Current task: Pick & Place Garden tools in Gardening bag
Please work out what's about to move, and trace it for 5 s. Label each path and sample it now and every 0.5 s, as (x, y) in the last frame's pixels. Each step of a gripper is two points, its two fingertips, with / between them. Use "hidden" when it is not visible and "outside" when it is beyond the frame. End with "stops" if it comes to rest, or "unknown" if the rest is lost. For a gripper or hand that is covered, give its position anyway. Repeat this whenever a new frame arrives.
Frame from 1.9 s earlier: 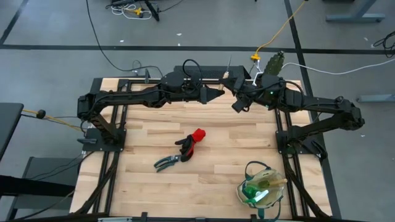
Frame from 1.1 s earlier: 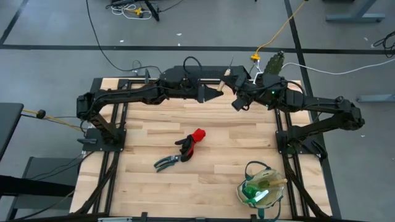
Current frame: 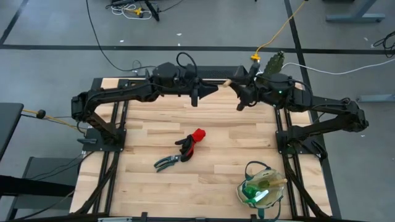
wooden-handled trowel: (235, 80) (228, 90) (237, 97) (254, 105) (262, 121) (267, 136) (272, 153) (273, 175) (272, 183) stops
robot's left gripper: (218, 87)/(218, 89) (219, 92)/(219, 92) (210, 94)/(210, 94) (201, 100)/(201, 101) (197, 104)/(197, 105) (197, 104)/(197, 104) (197, 98)/(197, 99) (196, 95)/(196, 95) stops
robot's right gripper: (226, 82)/(227, 78) (223, 93)/(224, 89) (233, 97)/(233, 92) (253, 104)/(253, 101) (262, 123)/(261, 120) (270, 134)/(268, 131) (272, 153)/(270, 151) (278, 175)/(275, 173) (277, 184)/(275, 182) (274, 187)/(272, 185) (275, 188)/(271, 185)

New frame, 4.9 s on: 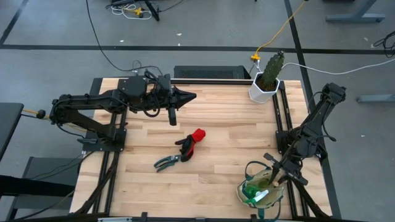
robot's left gripper: (196, 95)/(196, 95) (196, 94)/(196, 94) (196, 94)/(196, 94) (196, 94)/(196, 94) (196, 94)/(196, 94) (196, 94)/(196, 94) (196, 97)/(196, 97) (196, 96)/(196, 97) (194, 106)/(194, 106) (185, 136)/(185, 136) (175, 154)/(175, 154)
robot's right gripper: (274, 188)/(271, 185) (272, 187)/(268, 183) (273, 186)/(265, 178) (263, 172)/(257, 163) (252, 158)/(248, 150) (244, 143)/(242, 135) (239, 133)/(238, 124) (235, 123)/(234, 115) (234, 119)/(234, 110) stops

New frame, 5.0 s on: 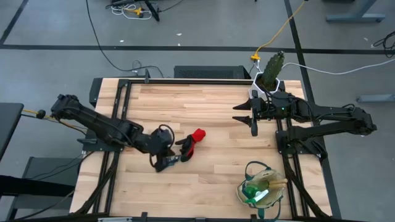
robot's left gripper: (175, 154)/(175, 154) (167, 159)/(168, 161) (162, 161)/(164, 167) (161, 156)/(162, 162) (160, 159)/(162, 164) (160, 158)/(162, 163) (159, 159)/(161, 164) (160, 158)/(162, 163) (159, 159)/(160, 164) (159, 161)/(159, 164) (157, 166)/(158, 168)

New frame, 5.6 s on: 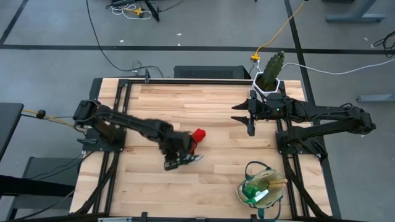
green pruning shears: (186, 160) (199, 131) (207, 107) (209, 95) (213, 88) (211, 78) (215, 83) (218, 90) stops
robot's left gripper: (175, 159)/(175, 161) (189, 134)/(190, 136) (202, 113)/(203, 113) (206, 105)/(207, 105) (210, 98)/(211, 98) (210, 89)/(211, 88) (214, 94)/(215, 94) (217, 101)/(218, 100) stops
robot's right gripper: (231, 117)/(232, 109) (231, 114)/(232, 105) (232, 103)/(235, 94) (232, 99)/(235, 90) (232, 95)/(235, 87) (232, 95)/(235, 87) (231, 98)/(232, 91) (222, 96)/(224, 91) (219, 97)/(221, 92) (216, 99)/(218, 94) (214, 98)/(216, 93)

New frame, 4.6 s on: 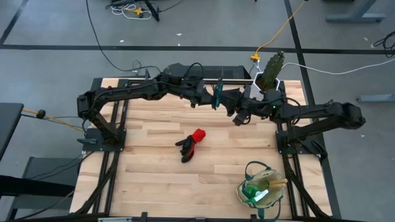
green pruning shears: (218, 92) (218, 92) (218, 91) (218, 90) (219, 89) (220, 89) (220, 88) (220, 90) (216, 100) (216, 108) (222, 115)
robot's left gripper: (218, 103)/(218, 102) (218, 103)/(219, 102) (218, 103)/(219, 102) (218, 102)/(219, 101) (218, 102)/(220, 99) (214, 97)/(216, 95) (207, 93)/(208, 91) (192, 81)/(194, 79) (193, 85)/(195, 84) stops
robot's right gripper: (215, 98)/(217, 94) (214, 98)/(216, 93) (214, 97)/(215, 95) (215, 96)/(215, 95) (215, 96)/(215, 95) (216, 93)/(216, 92) (217, 91)/(217, 89) (217, 89)/(218, 88) (214, 100)/(214, 98) (212, 109)/(212, 106) (219, 115)/(219, 112)

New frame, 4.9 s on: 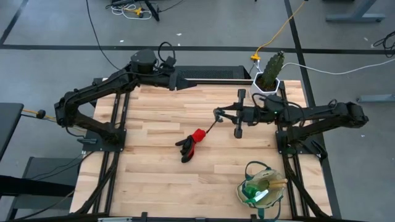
green pruning shears: (219, 114) (236, 117) (248, 124) (256, 134) (266, 139) (282, 147) (287, 153) (284, 159) (282, 165) (278, 172) (275, 177)
robot's left gripper: (196, 85)/(197, 85) (198, 88)/(199, 90) (203, 99)/(203, 104) (204, 107)/(203, 113) (204, 103)/(204, 109) stops
robot's right gripper: (217, 113)/(217, 111) (233, 116)/(233, 113) (249, 122)/(248, 119) (252, 130)/(251, 127) (266, 134)/(265, 131) (284, 145)/(281, 142) (288, 151)/(285, 149) (283, 160)/(280, 159) (279, 169)/(276, 168) (275, 174)/(273, 173) (273, 178)/(270, 177)

